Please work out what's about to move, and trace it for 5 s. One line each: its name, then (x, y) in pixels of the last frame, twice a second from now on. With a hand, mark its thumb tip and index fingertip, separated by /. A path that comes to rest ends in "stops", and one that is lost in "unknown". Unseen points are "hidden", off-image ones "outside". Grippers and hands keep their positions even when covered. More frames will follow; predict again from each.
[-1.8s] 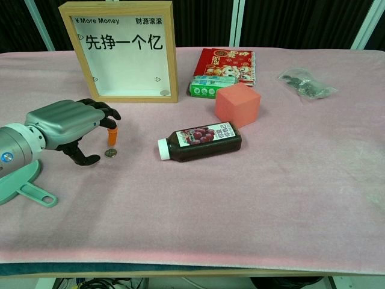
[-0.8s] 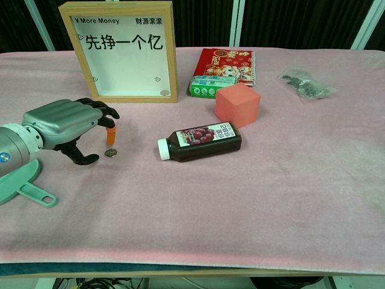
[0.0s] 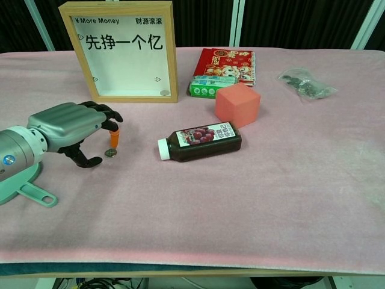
five-fingered robot hand: (100, 160)/(114, 148) (100, 161)/(114, 149) (101, 162)/(114, 151) (102, 163)/(114, 152) (103, 161)/(114, 152) (105, 160)/(114, 152) (106, 158)/(114, 152) (108, 156)/(114, 152) (107, 158)/(114, 152) (106, 156)/(113, 151) (105, 153)/(112, 150)

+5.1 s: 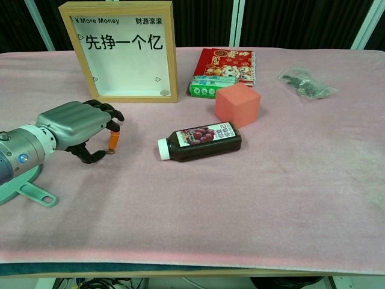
silver coin: (109, 151) (109, 150) (111, 149) (112, 148) (112, 148) (111, 147) (111, 147) (114, 137) (108, 108) (96, 35) hidden
five-fingered robot hand: (105, 152)/(112, 149) (105, 151)/(120, 137) (107, 147)/(115, 140) (109, 144)/(114, 139) (109, 148)/(113, 144) (108, 146)/(111, 144) (108, 144)/(111, 143) (110, 134)/(114, 133) (104, 104)/(108, 102) (92, 29)/(96, 28) outside

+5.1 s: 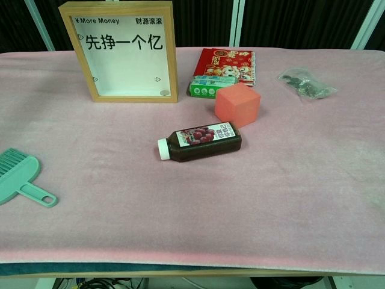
silver coin: hidden hidden hidden hidden (111, 0) (111, 0) (114, 13) (122, 70) (126, 92) stops

